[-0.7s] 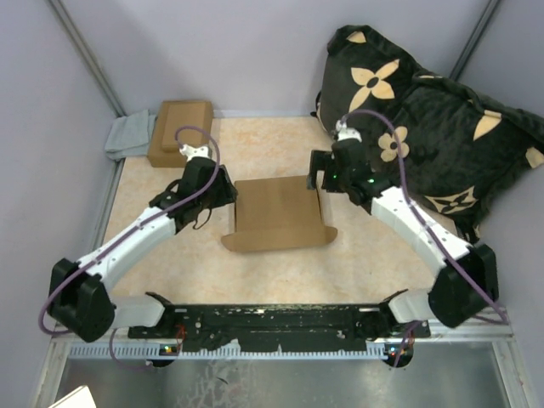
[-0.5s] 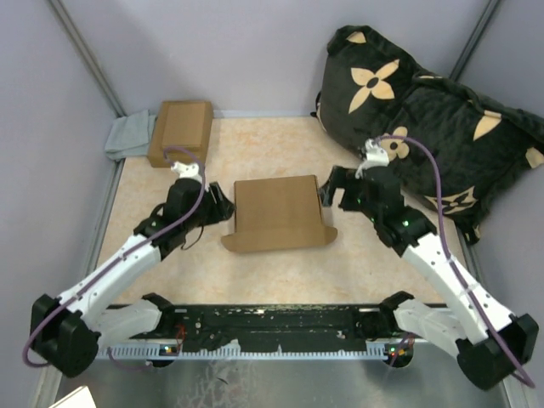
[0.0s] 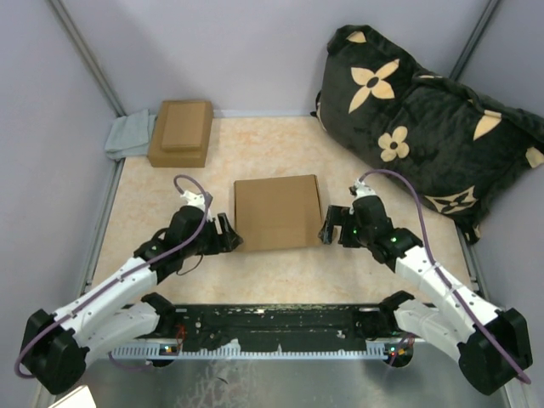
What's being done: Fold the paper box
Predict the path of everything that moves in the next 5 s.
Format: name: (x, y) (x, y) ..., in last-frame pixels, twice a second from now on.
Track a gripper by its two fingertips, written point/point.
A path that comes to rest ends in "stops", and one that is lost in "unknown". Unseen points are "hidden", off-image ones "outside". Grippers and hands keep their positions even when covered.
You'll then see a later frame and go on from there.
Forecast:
robot's left gripper: (223, 242)/(241, 240) (229, 246)/(247, 246) (226, 242)/(245, 241) (229, 240)/(247, 241) (236, 243)/(251, 244) (238, 243)/(252, 244) stops
robot's right gripper: (320, 234)/(347, 236) (315, 237)/(340, 237) (312, 235)/(336, 234) (306, 238)/(329, 235) (305, 237)/(326, 234) (306, 239)/(327, 237) (306, 236)/(326, 234) stops

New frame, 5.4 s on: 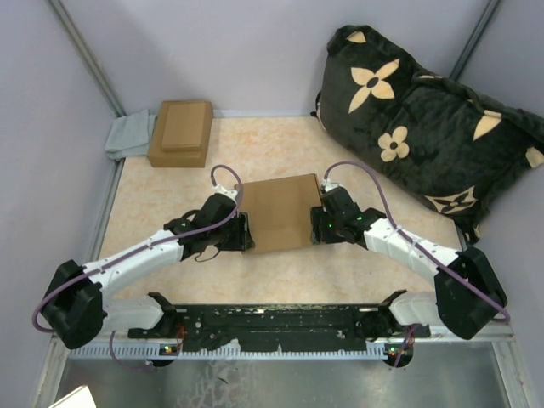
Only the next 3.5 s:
brown cardboard mailer box: (280, 213) (280, 213) (281, 212) (282, 212) (287, 207) (290, 203) (285, 213) (283, 216)
robot's left gripper: (241, 244)/(253, 244) (239, 248)/(244, 247) (236, 221)/(244, 221) (273, 199)/(280, 199) (285, 200)/(289, 200) (290, 199)/(294, 200) (279, 207)/(289, 209) (227, 211)/(254, 214)
robot's right gripper: (312, 238)/(329, 236) (320, 240)/(329, 240) (329, 237)/(329, 237) (324, 242)/(324, 242) (318, 230)/(318, 230) (309, 224)/(309, 224) (305, 223)/(305, 223) (312, 230)/(337, 225)

